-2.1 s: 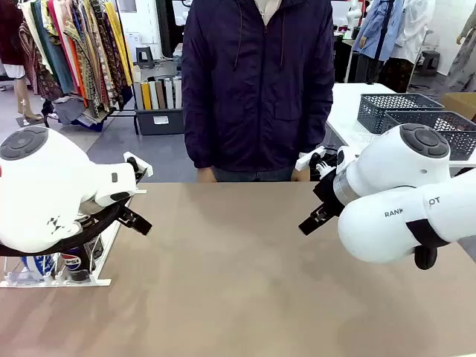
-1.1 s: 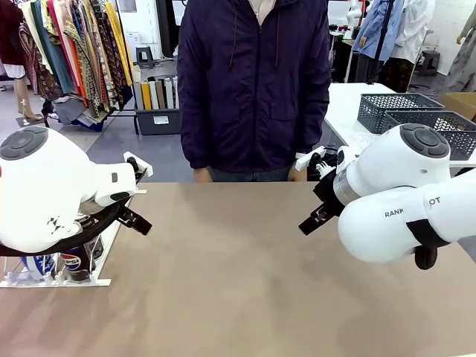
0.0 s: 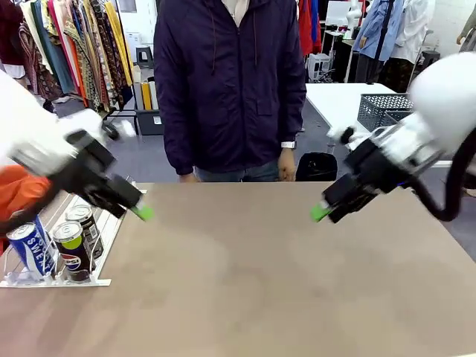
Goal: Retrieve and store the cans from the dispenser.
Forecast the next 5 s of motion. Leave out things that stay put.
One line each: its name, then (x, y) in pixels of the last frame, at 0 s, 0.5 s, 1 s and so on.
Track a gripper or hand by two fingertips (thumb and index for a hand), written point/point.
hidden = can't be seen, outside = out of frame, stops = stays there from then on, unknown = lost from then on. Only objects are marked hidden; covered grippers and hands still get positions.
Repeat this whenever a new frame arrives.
gray plastic basket: (431, 135) (431, 135) (431, 135) (435, 146) (416, 182) (378, 219) (373, 229) stops
hand on the left: (200, 193)/(193, 202) (267, 177)/(265, 186) (383, 137)/(389, 144) (407, 132)/(418, 144) (367, 149)/(373, 164) (321, 167)/(319, 186) (302, 171)/(298, 186) (262, 173)/(256, 179) (239, 187)/(233, 196) (235, 186)/(229, 196) (222, 189)/(216, 198)
hand on the right: (280, 177)/(285, 184) (330, 152)/(334, 159) (381, 110)/(382, 120) (396, 119)/(402, 122) (394, 145)/(406, 143) (376, 173)/(389, 172) (361, 178)/(374, 179) (326, 173)/(334, 179) (318, 180)/(322, 188) (322, 182)/(326, 191) (309, 185)/(313, 194)
robot's left gripper: (149, 217)/(126, 215) outside outside outside outside outside (11, 234)/outside (22, 232)/outside (42, 233)/outside (47, 240)/(3, 250) (44, 239)/(12, 247)
robot's right gripper: (332, 222)/(314, 217) (439, 187)/(449, 153) outside outside stops

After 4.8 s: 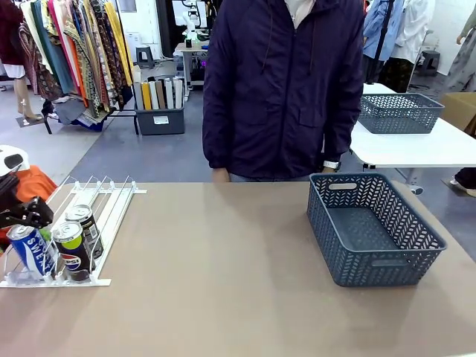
blue Pocari Sweat can: (31, 250) (31, 251) (31, 251) (16, 221) (1, 190) (15, 185) (106, 197) (232, 223) (235, 239) stops
blue Pocari Sweat can: (33, 235) (33, 235) (33, 235) (27, 245) (21, 254) stops
hand on the left: (231, 187)/(225, 196) (209, 192)/(203, 201) (203, 194)/(197, 203) (208, 194)/(202, 203) (212, 193)/(206, 202) (213, 192)/(207, 201) (213, 192)/(207, 201) (213, 192)/(207, 201) (213, 192)/(207, 201) (214, 192)/(208, 201) (218, 191)/(212, 200)
hand on the right: (320, 183)/(324, 192) (292, 188)/(296, 197) (285, 190)/(289, 199) (289, 189)/(294, 198) (294, 189)/(298, 198) stops
robot's left gripper: (47, 238)/(6, 248) (41, 240)/(15, 247) (39, 239)/(12, 245) (6, 198)/outside outside outside (119, 163)/(96, 166) (245, 218)/(224, 216) (245, 233)/(224, 229) (248, 232)/(225, 227) (256, 217)/(222, 211)

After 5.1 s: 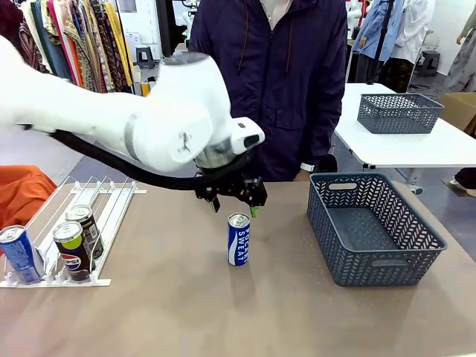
blue Pocari Sweat can: (238, 239) (238, 239) (238, 239) (263, 225) (326, 198) (364, 194) (362, 200) stops
hand on the left: (219, 190)/(213, 199) (246, 176)/(242, 181) (254, 186)/(251, 196) (273, 197)/(264, 209) (334, 170)/(332, 181) (366, 169)/(380, 174) (328, 168)/(335, 174) (267, 170)/(261, 176) (234, 184)/(228, 192) (234, 190)/(228, 199) (225, 193)/(219, 202)
hand on the right: (294, 186)/(298, 195) (293, 186)/(297, 195) (295, 184)/(300, 193) (298, 183)/(303, 192) (301, 181)/(306, 190) (307, 179)/(311, 188) (313, 180)/(317, 189) (316, 182)/(321, 191) (318, 182)/(323, 191) (321, 184)/(326, 193) (312, 188)/(317, 197)
robot's left gripper: (254, 215)/(219, 209) (152, 173)/(126, 182) outside outside outside outside (2, 165)/outside (12, 203)/outside (22, 224)/outside (35, 240)/outside (35, 242)/outside

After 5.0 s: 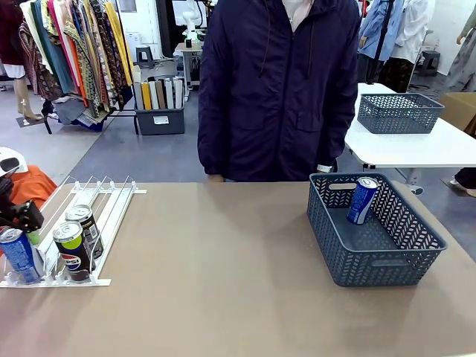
blue Pocari Sweat can: (20, 255) (20, 254) (17, 245) (6, 209) (3, 200) (17, 190) (77, 179) (180, 190) (229, 212) (231, 222) (231, 226)
hand on the left: (225, 193)/(219, 202) (217, 194)/(211, 203) stops
hand on the right: (312, 188)/(317, 197) (304, 189)/(308, 198) (297, 190)/(301, 199) stops
passerby's left hand: outside outside outside outside outside (14, 82)/(19, 86) (28, 97)/(33, 104) (54, 114)/(60, 120) outside (132, 146)/(138, 152) (105, 167)/(112, 174)
robot's left gripper: (35, 242)/outside (30, 245)/(3, 249) (31, 236)/(4, 240) (3, 187)/outside outside (4, 180)/outside (119, 146)/(97, 151) (223, 176)/(202, 176) (241, 212)/(221, 207) (242, 218)/(223, 214) (248, 216)/(217, 209)

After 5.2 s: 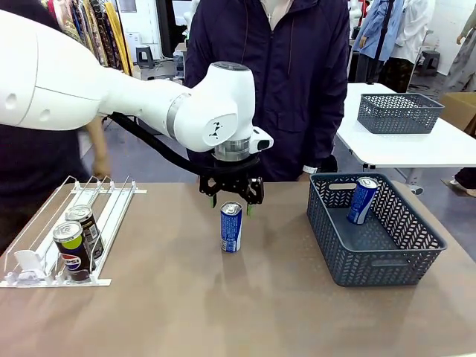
blue Pocari Sweat can: (362, 200) (362, 200) (362, 200) (362, 200) (362, 200) (362, 200) (362, 200) (362, 200) (362, 200) (359, 194) (360, 177)
blue Pocari Sweat can: (231, 227) (231, 227) (231, 227) (301, 196) (343, 185) (343, 202) (343, 202) (343, 202) (343, 202) (340, 196) (344, 179)
gray plastic basket: (373, 229) (373, 229) (373, 229) (373, 229) (373, 229) (373, 229) (373, 229) (373, 229) (373, 229) (371, 221) (376, 199)
hand on the left: (214, 193)/(208, 202) (230, 181)/(224, 187) (243, 195)/(223, 207) (311, 171)/(302, 187) (347, 159)/(345, 175) (317, 164)/(312, 173) (247, 173)/(242, 180) (237, 179)/(232, 185) (288, 181)/(282, 199) (317, 178)/(315, 203) (326, 164)/(333, 185)
hand on the right: (297, 189)/(302, 198) (299, 189)/(303, 198) (300, 185)/(304, 194) (303, 184)/(307, 193) (308, 183)/(312, 192) (316, 182)/(321, 191) (323, 185)/(327, 194) (324, 178)/(329, 187) (364, 175)/(369, 183) (376, 170)/(385, 175) (359, 153)/(372, 155)
robot's left gripper: (248, 212)/(216, 205) (233, 166)/(198, 163) (128, 117)/(99, 133) (9, 129)/(6, 165) outside outside outside outside (29, 162)/(8, 191) (50, 206)/(9, 202) (59, 205)/(17, 202)

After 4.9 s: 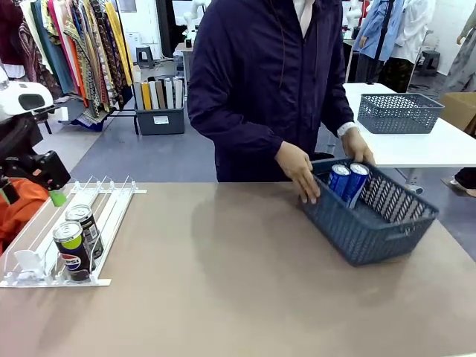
blue Pocari Sweat can: (354, 187) (383, 140) (399, 130) (408, 129) stops
blue Pocari Sweat can: (336, 188) (378, 144) (402, 136) (412, 134) stops
black Pepsi can: (73, 251) (73, 251) (73, 251) (73, 251) (73, 251) (73, 251) (72, 251) (58, 238) (16, 212) (4, 199) (10, 199)
black Pepsi can: (85, 232) (85, 232) (85, 232) (85, 232) (85, 232) (85, 232) (85, 232) (82, 237) (74, 251) stops
gray plastic basket: (367, 211) (408, 150) (422, 136) (429, 135) stops
hand on the left: (312, 171)/(319, 194) (381, 137)/(390, 147) (407, 129)/(414, 138) (362, 149)/(361, 160) (257, 185)/(251, 194) (216, 195)/(210, 203) (208, 199)/(202, 208) (229, 198)/(223, 208) (306, 158)/(305, 167) (372, 105)/(377, 112) (386, 97)/(393, 106)
hand on the right: (358, 161)/(371, 164) (366, 121)/(377, 119) (375, 114)/(384, 111) (359, 135)/(365, 135) (320, 171)/(324, 176) (308, 180)/(316, 184) (302, 183)/(309, 188) (313, 174)/(320, 176) (328, 134)/(335, 133) (352, 97)/(358, 92) (356, 91)/(364, 89)
passerby's right hand: outside outside outside outside outside outside outside outside outside (114, 162)/(110, 170) (166, 132)/(168, 138)
robot's left gripper: (59, 204)/(17, 201) (70, 200)/(26, 202) (84, 219)/(42, 222) (93, 231)/(53, 235) (93, 235)/(53, 239) (88, 238)/(59, 241) (86, 239)/(60, 241) (73, 226)/(44, 228) (13, 184)/outside outside (25, 170)/outside

